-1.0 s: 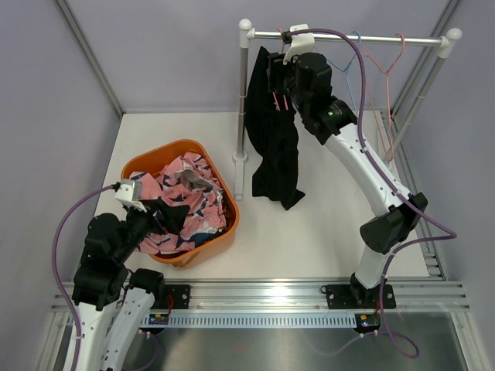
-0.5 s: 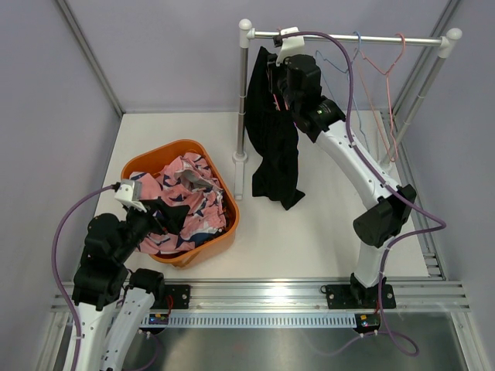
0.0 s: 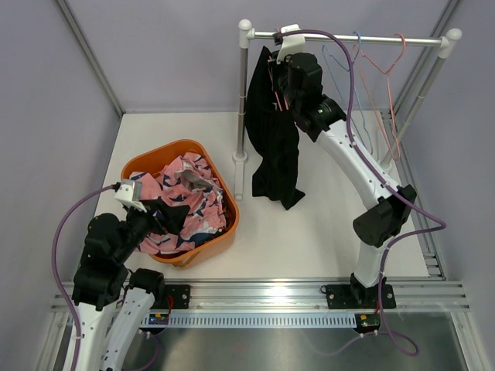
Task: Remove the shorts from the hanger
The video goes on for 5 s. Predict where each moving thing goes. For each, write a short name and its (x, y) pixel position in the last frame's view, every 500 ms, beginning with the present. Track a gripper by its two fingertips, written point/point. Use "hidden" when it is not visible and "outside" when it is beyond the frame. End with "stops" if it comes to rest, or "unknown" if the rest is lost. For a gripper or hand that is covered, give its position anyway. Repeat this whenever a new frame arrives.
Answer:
black shorts: (275, 131) (276, 133) (297, 139) (301, 199) (307, 227) (314, 231) (316, 229) (312, 221) (313, 233) (286, 219) (227, 166)
pink wire hanger: (279, 86) (281, 88) (311, 96) (304, 155) (307, 182) (316, 185) (321, 181) (325, 171) (327, 168) (321, 149) (322, 134)
robot's left gripper: (163, 200)/(189, 205) (163, 200)/(188, 205) (163, 200)/(189, 204) (188, 180)/(210, 185) (258, 167)/(285, 179) (270, 161)/(295, 168) (290, 163)/(290, 163) (273, 141)/(274, 141) (290, 165)/(290, 166) (284, 186)/(284, 187) (146, 48)/(147, 48)
robot's right gripper: (275, 67)/(277, 67) (278, 67)/(279, 67) (309, 66)/(310, 66) (306, 141)/(307, 141) (303, 166)/(304, 166) (316, 167)/(317, 167) (321, 171)/(322, 171) (330, 174)/(331, 174) (335, 172)/(336, 172) (321, 133)/(322, 133) (326, 120)/(327, 120)

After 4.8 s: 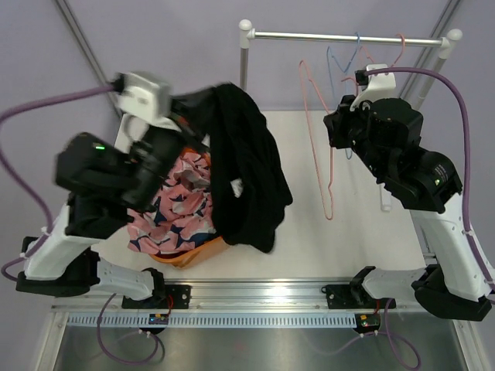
black shorts: (244, 166) (194, 164) (193, 191) (197, 202) stops
pink wire hanger: (322, 131) (321, 139) (322, 143) (321, 135) (316, 115) (311, 92) (309, 87) (314, 90) stops
robot's left gripper: (214, 89)/(214, 89) (153, 68)/(154, 68) (172, 155)/(172, 155) (178, 212)/(193, 205) (161, 175)/(186, 170) (163, 172)/(192, 173) (159, 174)/(189, 177) (162, 178)/(191, 181) (160, 180)/(190, 183) (159, 189)/(189, 193) (156, 194)/(186, 198)
robot's right gripper: (327, 118)/(329, 118) (326, 124)/(327, 124) (325, 129)/(326, 129) (317, 119)/(318, 119) (320, 92)/(321, 91) (312, 74)/(313, 74) (311, 68)/(312, 67) (307, 70)/(309, 70) (306, 76)/(326, 76) (324, 117)/(355, 118) (326, 156)/(353, 157)

